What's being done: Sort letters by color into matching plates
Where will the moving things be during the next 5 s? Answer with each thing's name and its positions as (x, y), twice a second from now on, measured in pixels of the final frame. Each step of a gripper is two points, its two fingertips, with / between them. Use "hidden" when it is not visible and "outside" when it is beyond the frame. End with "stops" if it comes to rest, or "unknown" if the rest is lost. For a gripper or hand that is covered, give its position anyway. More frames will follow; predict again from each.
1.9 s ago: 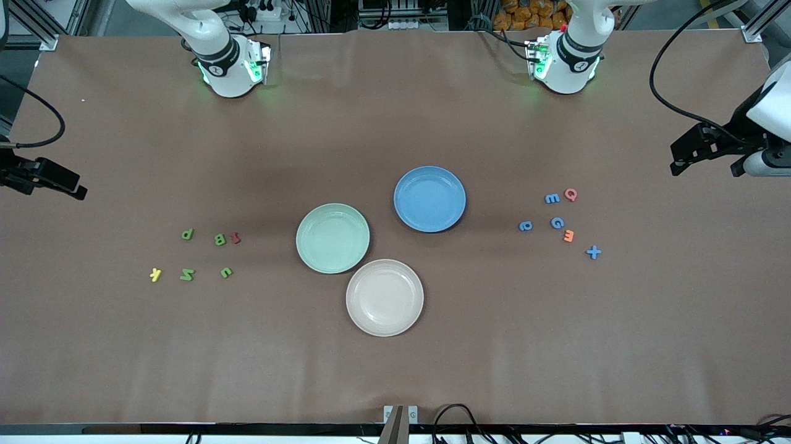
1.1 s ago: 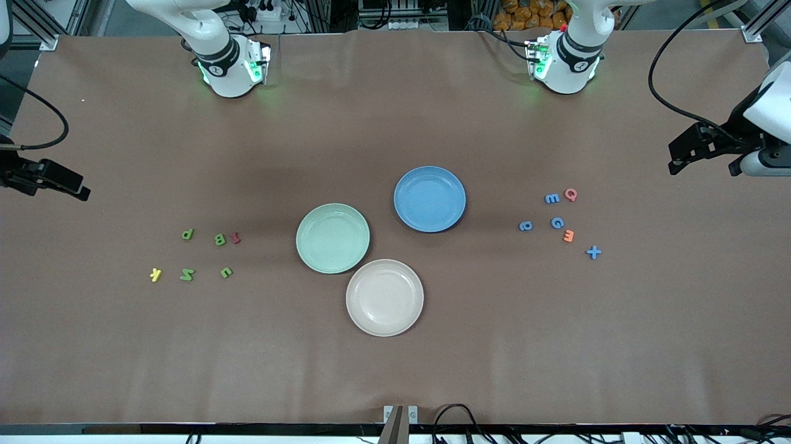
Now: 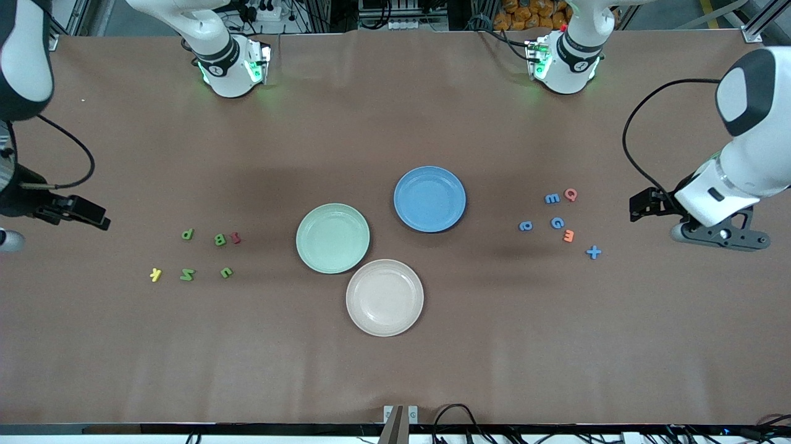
robot's left gripper: (633, 218)/(679, 225) (612, 233)/(654, 242) (614, 236)/(653, 249) (612, 243)/(648, 261) (602, 244)/(634, 262) (591, 242)/(619, 260) (588, 245)/(613, 262) (588, 248)/(612, 264) (585, 246)/(608, 261) stops
robot's right gripper: (63, 221)/(107, 226) (96, 234)/(134, 245) (124, 250)/(157, 263) (139, 263)/(173, 271) (148, 271)/(182, 271) (153, 273)/(185, 273) (165, 276)/(194, 279) (174, 270)/(202, 275) (173, 270)/(201, 275) (175, 271)/(197, 275) (180, 272)/(196, 275)

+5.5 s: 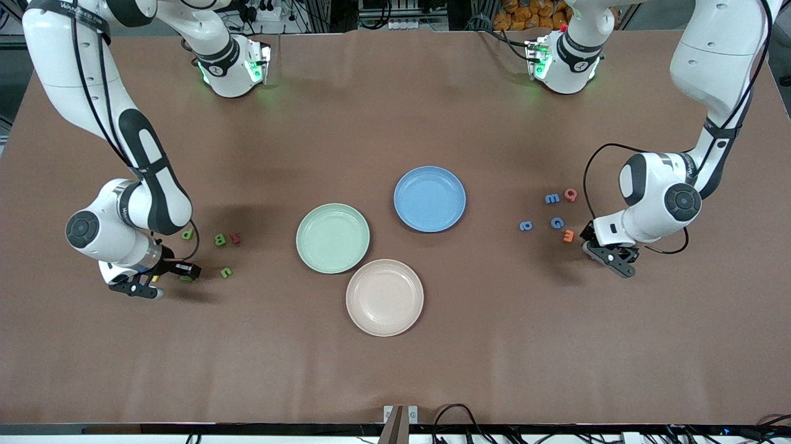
green letter N: (188, 275) (184, 276) hidden hidden hidden hidden hidden hidden hidden (355, 244) (355, 244)
robot's left gripper: (584, 245)/(604, 258) (586, 248)/(598, 256) (588, 250)/(596, 256) (593, 255)/(602, 260) (575, 251)/(584, 257) (549, 247)/(558, 252) (519, 238)/(528, 243) (497, 228)/(507, 232) (479, 219)/(488, 222) (458, 210)/(468, 212) (441, 205)/(450, 206)
robot's right gripper: (182, 272)/(196, 275) (179, 273)/(191, 275) (177, 274)/(188, 277) (177, 269)/(189, 271) (196, 263)/(208, 266) (218, 256)/(230, 259) (253, 247)/(265, 249) (292, 235)/(304, 237) (322, 235)/(335, 237) (308, 238)/(340, 244) (272, 254)/(304, 262)

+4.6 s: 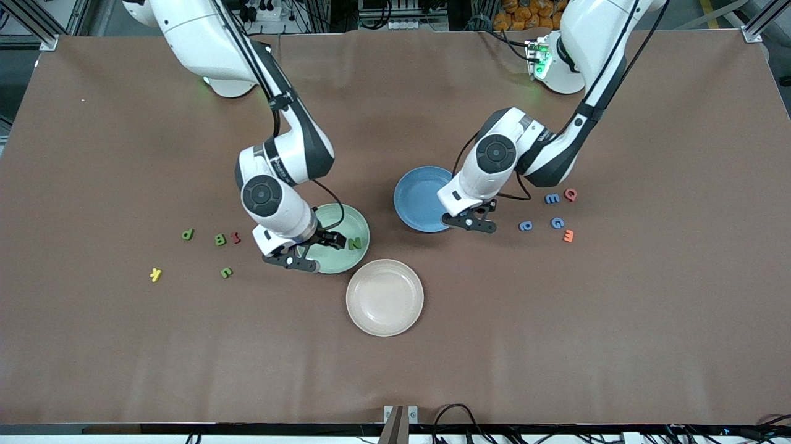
robot's left gripper: (457, 209)/(467, 211) (439, 204)/(448, 206) (425, 200)/(435, 201) (418, 200)/(427, 201) (415, 200)/(424, 201) (415, 201)/(428, 202) (412, 207)/(438, 209) (434, 217)/(461, 219) (463, 227)/(491, 232) (498, 229)/(526, 233) (520, 231)/(547, 233)
robot's right gripper: (306, 239)/(338, 245) (269, 256)/(300, 263) (240, 267)/(273, 263) (219, 278)/(249, 261) (206, 282)/(233, 259) (205, 287)/(231, 265) (207, 286)/(233, 264) (208, 284)/(234, 262) (210, 285)/(235, 264) (214, 284)/(234, 267) (217, 283)/(231, 271)

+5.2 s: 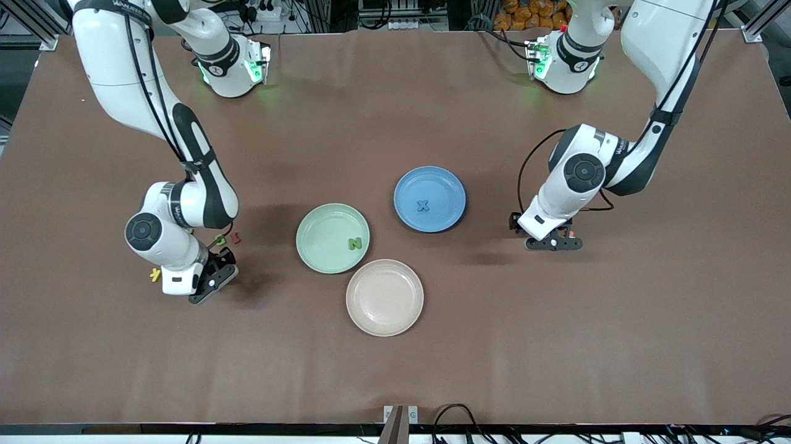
robot's left gripper: (517, 231)/(544, 231) (513, 229)/(538, 227) (513, 225)/(538, 223) (518, 226)/(541, 222) (517, 225)/(538, 222) (516, 226)/(536, 222) (516, 226)/(534, 224) (519, 227)/(531, 226) (520, 230)/(531, 228) (506, 229)/(518, 227) (492, 222)/(505, 222)
robot's right gripper: (217, 283)/(230, 272) (220, 281)/(227, 275) (219, 280)/(226, 274) (213, 274)/(222, 269) (239, 265)/(248, 263) (280, 254)/(289, 255) (317, 236)/(325, 239) (320, 232)/(330, 237) (304, 225)/(333, 236) (277, 240)/(308, 247) (245, 253)/(276, 257)

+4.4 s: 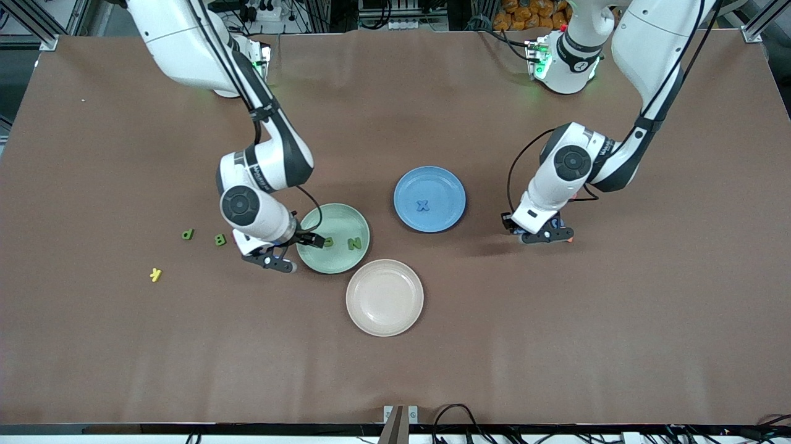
robot's left gripper: (511, 230)/(523, 229) (495, 224)/(508, 223) (484, 220)/(496, 220) (471, 215)/(484, 216) (454, 206)/(467, 206) (439, 202)/(452, 201) (432, 200)/(444, 199) (430, 200)/(444, 199) (423, 203)/(454, 201) (440, 210)/(472, 206) (472, 218)/(506, 215)
robot's right gripper: (285, 235)/(316, 244) (253, 250)/(284, 254) (215, 258)/(247, 262) (182, 263)/(215, 262) (162, 251)/(194, 250) (165, 237)/(197, 236) (158, 229)/(189, 228) (162, 231)/(192, 229) (165, 231)/(195, 229) (168, 232)/(196, 230) (175, 234)/(194, 233)

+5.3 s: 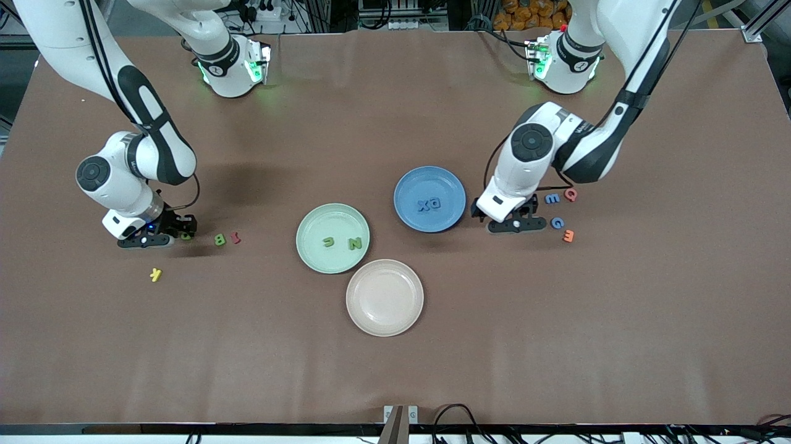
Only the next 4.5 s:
robot's left gripper: (482, 219)/(516, 216) (508, 226)/(542, 224) (530, 230)/(563, 228) (534, 229)/(567, 228) (541, 226)/(573, 226) (541, 224)/(570, 224) (548, 226)/(575, 226) (546, 226)/(571, 226) (547, 224)/(567, 225) (550, 225)/(562, 226)
robot's right gripper: (176, 235)/(193, 233) (178, 236)/(191, 235) (180, 238)/(192, 237) (182, 238)/(191, 237) (182, 240)/(191, 239) (185, 245)/(194, 244) (226, 246)/(235, 247) (274, 236)/(283, 237) (311, 232)/(320, 233) (306, 234)/(328, 239)

